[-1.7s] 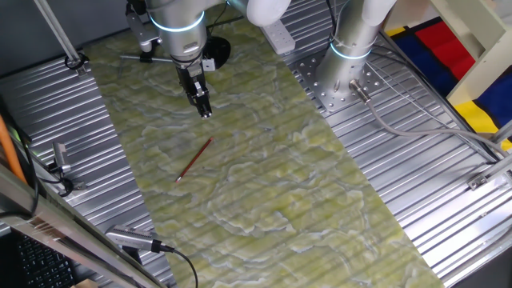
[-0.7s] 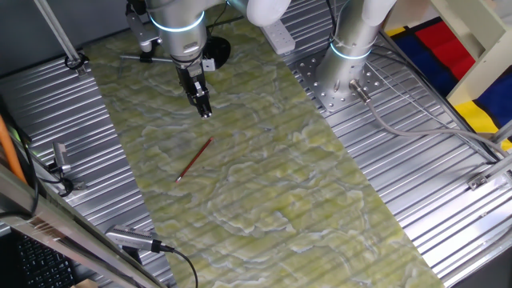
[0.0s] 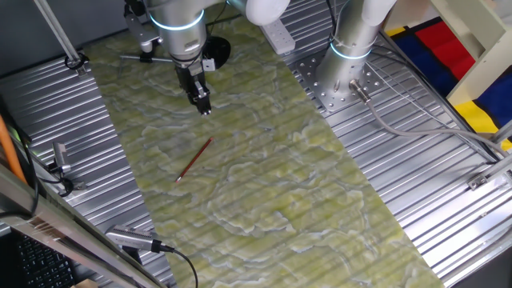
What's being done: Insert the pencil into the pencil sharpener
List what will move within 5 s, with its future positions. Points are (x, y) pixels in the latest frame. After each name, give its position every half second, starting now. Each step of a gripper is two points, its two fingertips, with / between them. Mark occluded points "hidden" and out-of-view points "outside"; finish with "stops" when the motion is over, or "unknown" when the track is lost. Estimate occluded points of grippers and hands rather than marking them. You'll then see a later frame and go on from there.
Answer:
gripper: (205, 115)/(190, 93) (202, 109)/(195, 102) (199, 106)/(198, 106) (200, 123)/(199, 122) (205, 134)/(197, 128) (209, 137)/(195, 125) (207, 136)/(195, 128) (207, 135)/(197, 128) (201, 142)/(192, 134) (199, 156)/(188, 148) (200, 163)/(188, 154)

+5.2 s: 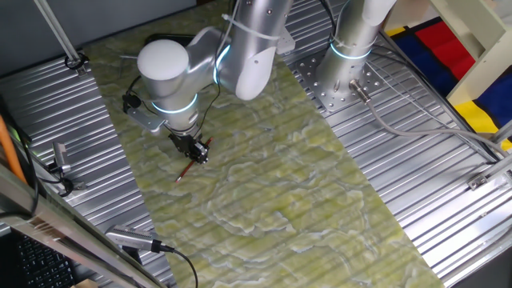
red pencil: (194, 160) (194, 160) (194, 160) (194, 159) (193, 154) (192, 142) (194, 122) (195, 116) (196, 109) stops
gripper: (199, 162)/(189, 156) (199, 163)/(190, 157) (197, 162)/(192, 159) (195, 161)/(194, 160) (194, 155)/(193, 154) (195, 137)/(193, 137) (198, 112)/(197, 111) stops

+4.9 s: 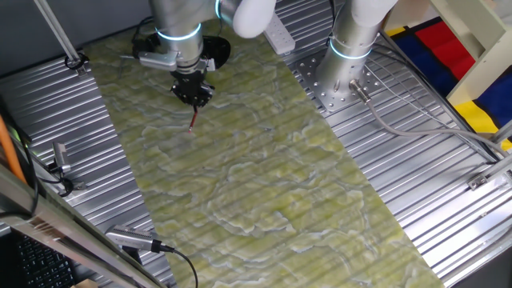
red pencil: (197, 108) (198, 104) (200, 99) (202, 94) (202, 92) (204, 91) (204, 90) (204, 90) (204, 89) (205, 87) (206, 85)
gripper: (198, 110)/(196, 110) (200, 107)/(198, 106) (203, 101)/(202, 100) (204, 95)/(202, 95) (205, 93)/(203, 93) (207, 92)/(205, 92) (206, 93)/(205, 93) (206, 91)/(204, 91) (206, 89)/(205, 89) stops

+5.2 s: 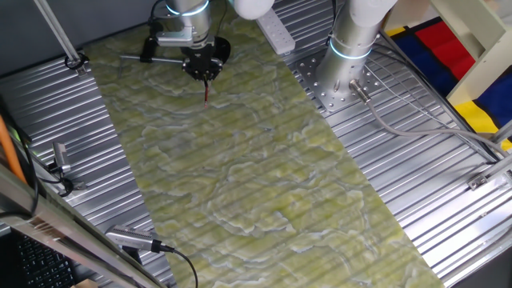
gripper: (208, 85)/(206, 85) (209, 84)/(207, 84) (209, 82)/(207, 82) (209, 80)/(207, 80) (209, 78)/(208, 78) (210, 76)/(208, 76) (210, 75)/(209, 75) (211, 75)/(209, 75) (211, 75)/(208, 75) (217, 74)/(202, 75) (218, 77)/(200, 77)

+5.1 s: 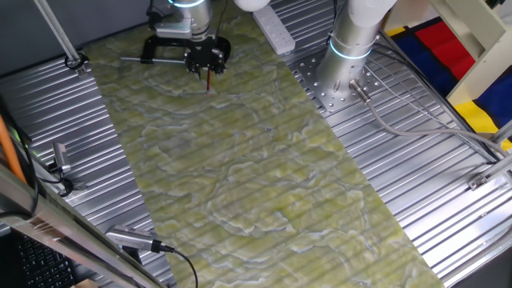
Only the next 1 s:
gripper: (218, 78)/(200, 78) (214, 84)/(204, 83) (211, 92)/(211, 92)

